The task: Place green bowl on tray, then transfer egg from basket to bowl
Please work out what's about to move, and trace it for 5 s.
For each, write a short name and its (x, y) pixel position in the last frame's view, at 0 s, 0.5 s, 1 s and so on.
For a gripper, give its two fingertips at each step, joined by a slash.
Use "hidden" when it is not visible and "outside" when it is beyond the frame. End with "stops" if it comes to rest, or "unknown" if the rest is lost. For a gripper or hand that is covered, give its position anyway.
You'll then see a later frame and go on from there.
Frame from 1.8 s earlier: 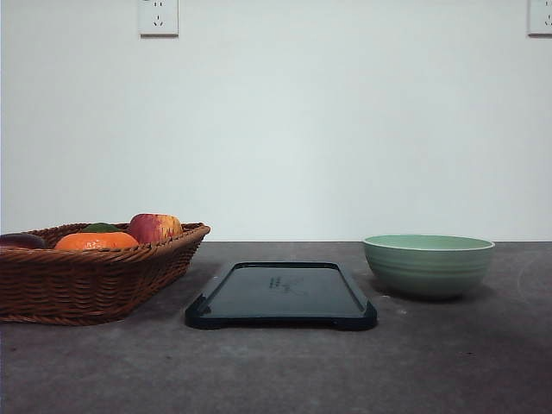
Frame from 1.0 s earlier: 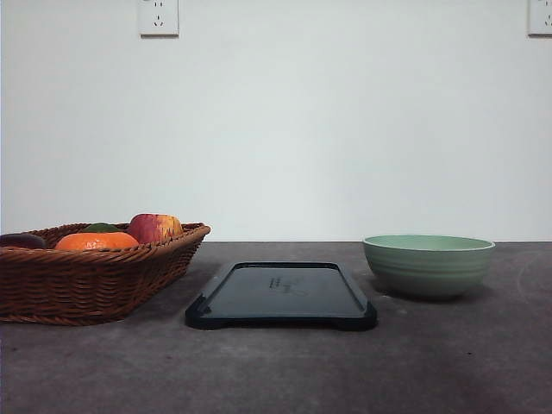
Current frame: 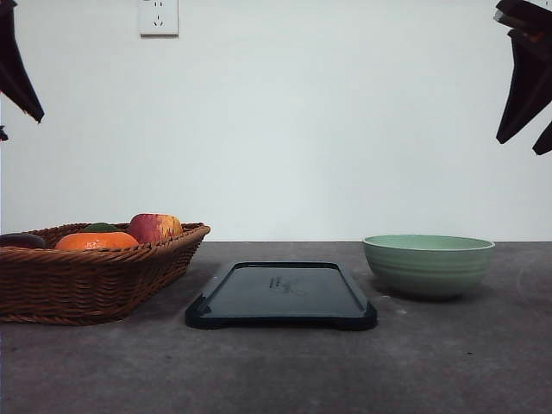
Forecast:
green bowl: (429, 266) (429, 266) (429, 266) (429, 266) (429, 238) (375, 180) (315, 226) (279, 256) (275, 259) stops
robot's left gripper: (14, 134)/(44, 118) (14, 134)/(44, 118) (16, 131)/(46, 116) (21, 126)/(50, 111) stops
robot's right gripper: (497, 143)/(528, 153) (503, 136)/(535, 145) (475, 202)/(503, 208) (474, 259)/(489, 262) (487, 246)/(487, 246) (409, 172)/(409, 172) (332, 207)/(332, 207) (323, 252)/(323, 252) (313, 244)/(327, 248) (322, 181)/(337, 184) (337, 145)/(353, 150)

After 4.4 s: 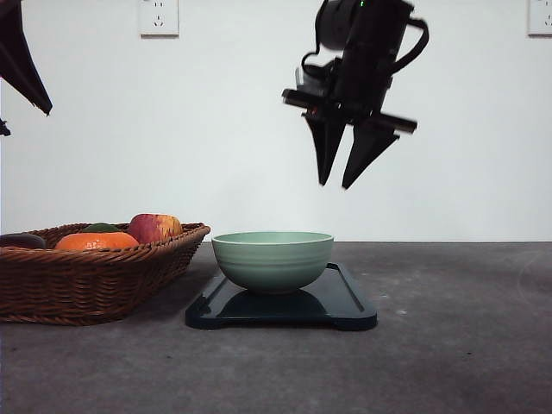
robot's left gripper: (20, 127)/(49, 112) (19, 127)/(49, 113) (18, 129)/(47, 114) (17, 130)/(48, 115) (80, 140)/(115, 126) (98, 221)/(132, 216) (106, 246)/(139, 243) (108, 260)/(140, 257) (109, 268)/(134, 266) (108, 270)/(128, 268) (102, 244)/(123, 241)
robot's right gripper: (320, 191)/(336, 194) (324, 141)/(340, 146) (426, 178)/(444, 182) (481, 153)/(500, 157) (477, 148)/(496, 152) stops

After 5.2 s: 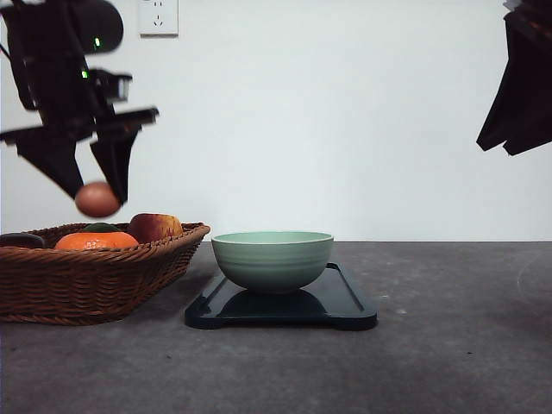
brown egg: (97, 199) (179, 133) (243, 114) (268, 169) hidden hidden hidden hidden hidden hidden hidden
robot's left gripper: (102, 210)/(123, 207) (183, 123)/(201, 111) (249, 101)/(267, 91) (273, 173)/(292, 166) (276, 239)/(297, 235) (275, 268)/(296, 265) (272, 269)/(306, 263) (268, 235)/(302, 227) (224, 146)/(259, 134) (92, 178)/(131, 165) outside/(43, 158)

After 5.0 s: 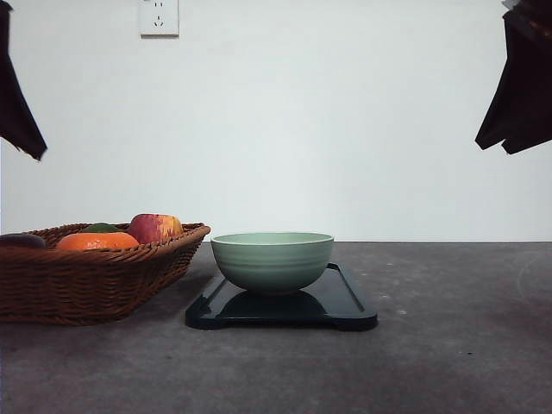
robot's left gripper: outside/(43, 158) (8, 154)/(8, 154) outside outside outside stops
robot's right gripper: (476, 146)/(495, 151) (477, 143)/(478, 143) (471, 135)/(472, 135) (471, 135)/(472, 135) (471, 135)/(472, 135) (471, 135)/(472, 135) (520, 133)/(522, 133) outside stops

